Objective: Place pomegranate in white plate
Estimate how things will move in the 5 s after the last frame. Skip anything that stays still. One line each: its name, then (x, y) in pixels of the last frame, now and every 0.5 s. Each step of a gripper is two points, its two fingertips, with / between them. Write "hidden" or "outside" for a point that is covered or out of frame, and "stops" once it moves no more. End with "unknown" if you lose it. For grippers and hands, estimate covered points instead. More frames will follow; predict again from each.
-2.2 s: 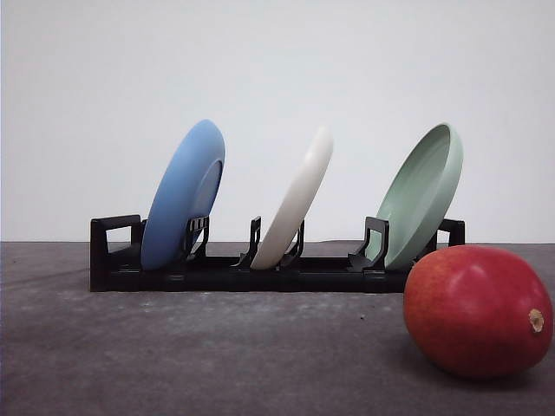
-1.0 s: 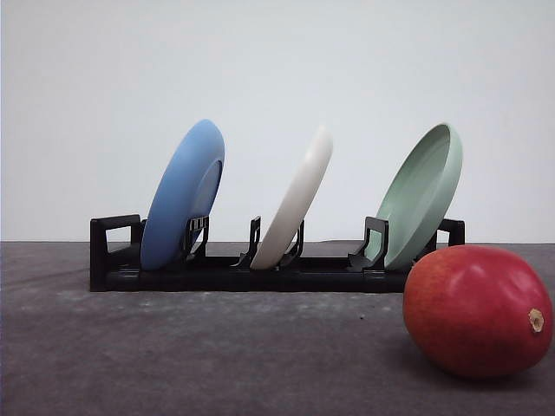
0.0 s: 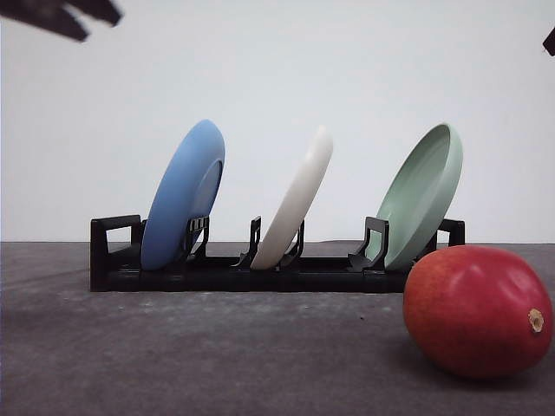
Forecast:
white plate: (293, 198) (293, 198) (293, 198) (293, 198) (293, 197) (291, 175) (281, 133) (246, 75) (217, 65) (186, 138) (202, 214)
robot's left gripper: (126, 23)/(145, 9) (250, 76)/(277, 70) (300, 141)/(330, 143) (310, 183)/(337, 188) (325, 185)/(326, 185) (325, 170)/(326, 170) (313, 67)/(314, 67) outside outside (261, 39)/(262, 38) (290, 242)/(291, 243)

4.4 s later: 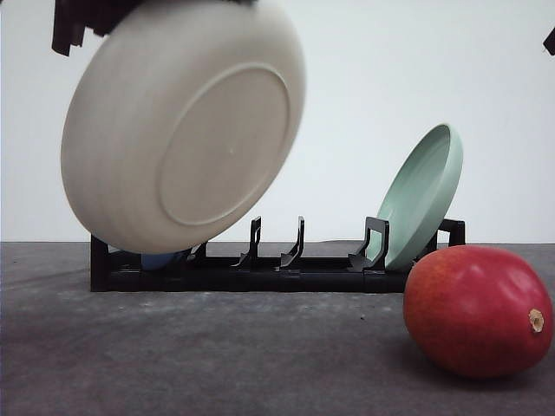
white plate: (183, 122) (199, 199) (215, 275) (227, 336) stops
red pomegranate: (478, 311) (478, 311) (478, 311) (478, 311) (478, 311) (478, 311) (478, 311) (478, 311) (483, 313) (481, 284) (360, 196)
robot's left gripper: outside (289, 137)/(290, 137) (299, 288)/(300, 291) (285, 248)/(318, 266) (131, 185)/(168, 161) outside/(8, 155) outside stops
robot's right gripper: (545, 50)/outside (546, 50)/outside (546, 50)/outside (545, 50)/outside (545, 50)/outside (538, 53)/outside (481, 134)/(529, 162) (430, 244)/(512, 263) (428, 319)/(515, 333) (463, 323)/(531, 333) (318, 191)/(367, 212)

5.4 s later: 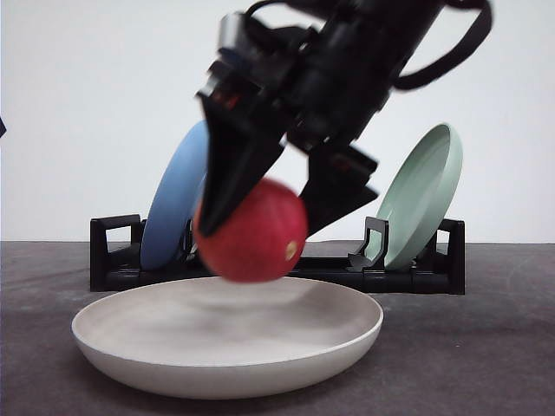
red pomegranate: (251, 230) (241, 275) (237, 288) (236, 286) (233, 285) (229, 284) stops
robot's right gripper: (204, 236)/(256, 252) (196, 293)/(250, 300) (188, 302)/(261, 311) (261, 144)/(313, 169) (420, 166)/(473, 189) (487, 198)/(491, 199) (487, 197)/(491, 199) (487, 197)/(491, 199) (487, 197)/(491, 198) (488, 197)/(492, 198) (507, 184)/(510, 185)

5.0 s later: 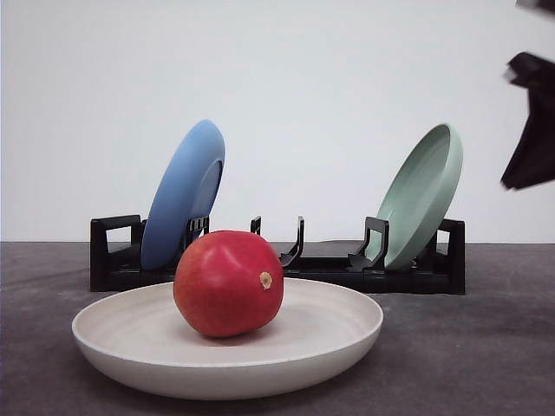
robot's right gripper: (507, 184)/(510, 185) outside outside stops

